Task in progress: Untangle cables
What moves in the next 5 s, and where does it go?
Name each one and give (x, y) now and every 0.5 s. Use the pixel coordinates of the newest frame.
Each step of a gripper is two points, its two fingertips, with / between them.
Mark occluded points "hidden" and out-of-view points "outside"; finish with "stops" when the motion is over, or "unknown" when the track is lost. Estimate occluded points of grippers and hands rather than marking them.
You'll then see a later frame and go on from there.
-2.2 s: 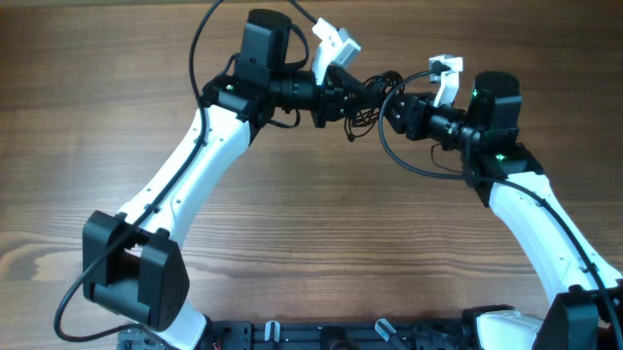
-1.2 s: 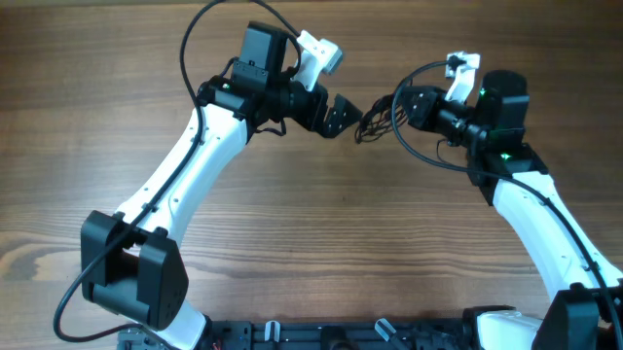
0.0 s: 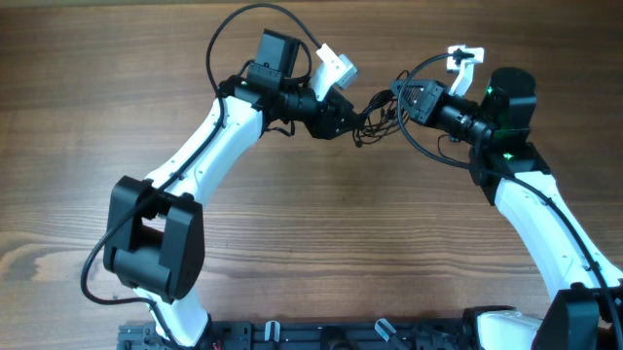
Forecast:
tangled black cables: (383, 113) (384, 121) (386, 128) (395, 127) (400, 124) (386, 110) (382, 108) (381, 122) stops
robot's left gripper: (355, 110)/(364, 123) (371, 116)/(371, 116) (360, 105)/(360, 105) (354, 101)/(356, 103) (372, 123)/(375, 127) (373, 130)/(375, 132) (359, 109)/(362, 112) (358, 102)/(364, 108) (364, 114)/(372, 122) (355, 112)/(371, 131) (362, 127)/(364, 129)
robot's right gripper: (393, 85)/(393, 85) (392, 86)/(393, 86) (418, 126)/(419, 126) (440, 125)/(440, 126) (413, 90)/(413, 90) (396, 79)/(396, 79) (394, 83)/(394, 84) (395, 98)/(395, 98) stops

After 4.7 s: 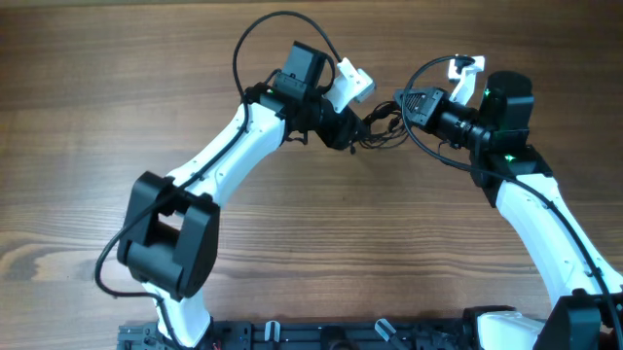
tangled black cables: (386, 123) (386, 123) (377, 131) (377, 148) (384, 172) (388, 191) stops
robot's left gripper: (355, 117)/(369, 134) (364, 127)/(364, 127) (369, 126)/(369, 126) (372, 104)/(372, 104) (344, 94)/(348, 99) (327, 87)/(331, 91) (326, 92)/(330, 96) (324, 98)/(328, 102) (323, 102)/(326, 106) (322, 105)/(326, 109) (321, 108)/(325, 112)
robot's right gripper: (396, 95)/(396, 95) (396, 95)/(396, 96) (403, 111)/(404, 111) (407, 123)/(428, 135) (420, 164)/(443, 179) (415, 186)/(435, 198) (402, 198)/(426, 211) (404, 196)/(425, 208) (406, 198)/(426, 210) (414, 205)/(418, 207) (402, 193)/(416, 202)

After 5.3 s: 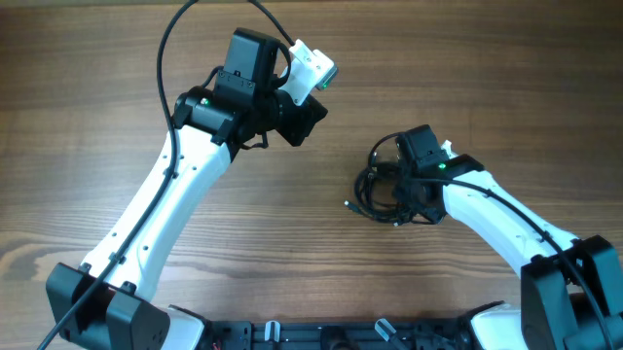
tangled black cables: (388, 191) (388, 191) (384, 189) (377, 180) (379, 149) (374, 132) (364, 130) (361, 127) (362, 128) (361, 133) (363, 134)
robot's left gripper: (321, 108)/(325, 112) (321, 109)/(325, 113) (320, 111)/(324, 115) (320, 111)/(324, 115) (329, 130)/(339, 146) (349, 147)/(355, 166) (357, 141)/(362, 160) (360, 124)/(368, 141) (361, 125)/(367, 137) (353, 115)/(362, 127) (354, 130)/(362, 139)
robot's right gripper: (408, 193)/(425, 205) (417, 201)/(417, 201) (406, 191)/(421, 202) (409, 197)/(410, 197) (405, 149)/(406, 150) (389, 134)/(389, 134) (374, 128)/(375, 129) (368, 128)/(368, 129) (369, 127)/(370, 127) (362, 129)/(362, 129) (362, 127)/(362, 127)

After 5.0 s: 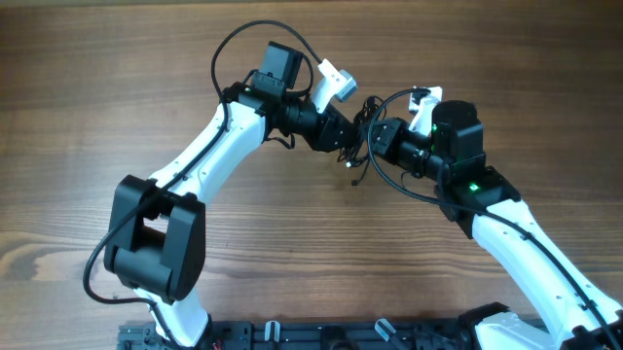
tangled black cables: (363, 134) (364, 135) (365, 136) (366, 137) (364, 135) (363, 134) (360, 132) (357, 131) (368, 141) (420, 163) (366, 124)
robot's left gripper: (354, 130)/(362, 139) (353, 132)/(353, 133) (323, 117)/(334, 126) (350, 123)/(361, 136) (351, 132)/(357, 138) (351, 134)/(361, 144) (354, 144)/(354, 144) (315, 117)/(315, 117) (292, 112)/(292, 112) (269, 105)/(278, 109) (278, 108)/(285, 113)
robot's right gripper: (362, 127)/(362, 127) (370, 132)/(370, 132) (384, 134)/(384, 134) (365, 127)/(365, 127) (361, 126)/(361, 126) (361, 126)/(361, 126) (361, 126)/(361, 126) (378, 139)/(378, 139) (416, 165)/(416, 165) (445, 159)/(445, 159) (383, 115)/(383, 116)

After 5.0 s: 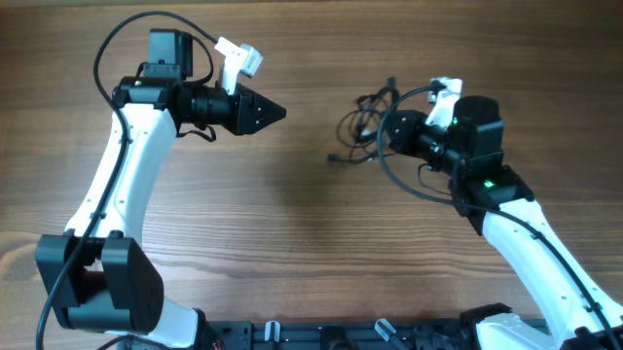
tangled black cables: (366, 124) (347, 154) (351, 162) (352, 162) (352, 162) (352, 162) (353, 164) (363, 166) (364, 152) (366, 150) (369, 150)
robot's left gripper: (278, 108)/(285, 113) (278, 113)/(285, 117) (281, 120)/(290, 125) (273, 113)/(284, 117) (273, 115)/(283, 119) (272, 118)/(283, 121) (273, 119)/(283, 122) (272, 120)/(286, 125) (347, 155)/(357, 173) (357, 168)/(364, 180) (352, 159)/(361, 173)
robot's right gripper: (383, 115)/(383, 116) (359, 159)/(360, 159) (381, 125)/(411, 123) (377, 142)/(399, 141) (361, 157)/(378, 155) (367, 157)/(383, 156) (369, 162)/(380, 162) (383, 142)/(383, 142) (394, 82)/(394, 82) (426, 70)/(427, 70) (428, 79)/(429, 79)

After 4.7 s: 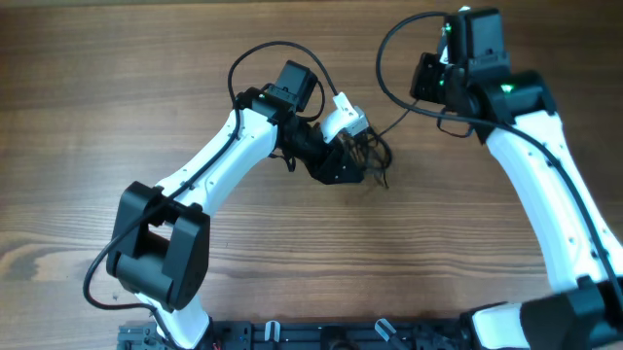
tangled black cables: (368, 151) (370, 150) (371, 146) (331, 146) (292, 146) (287, 149) (313, 143) (320, 135) (324, 128) (311, 109) (311, 103)
robot's left gripper: (354, 166)/(362, 178) (344, 159)/(354, 172) (347, 139)/(362, 157) (369, 159)/(369, 159) (268, 83)/(268, 83) (262, 96)/(262, 96) (320, 89)/(320, 90) (322, 84)/(322, 84) (322, 81)/(322, 81) (256, 67)/(256, 67) (186, 74)/(186, 74)
robot's right gripper: (426, 76)/(427, 76) (448, 77)/(449, 78) (445, 79)/(445, 79) (444, 79)/(445, 79) (458, 83)/(459, 83) (427, 84)/(466, 93) (362, 123)/(382, 113) (327, 132)/(339, 119) (329, 123)/(336, 118) (359, 99)/(360, 99) (435, 82)/(435, 82)

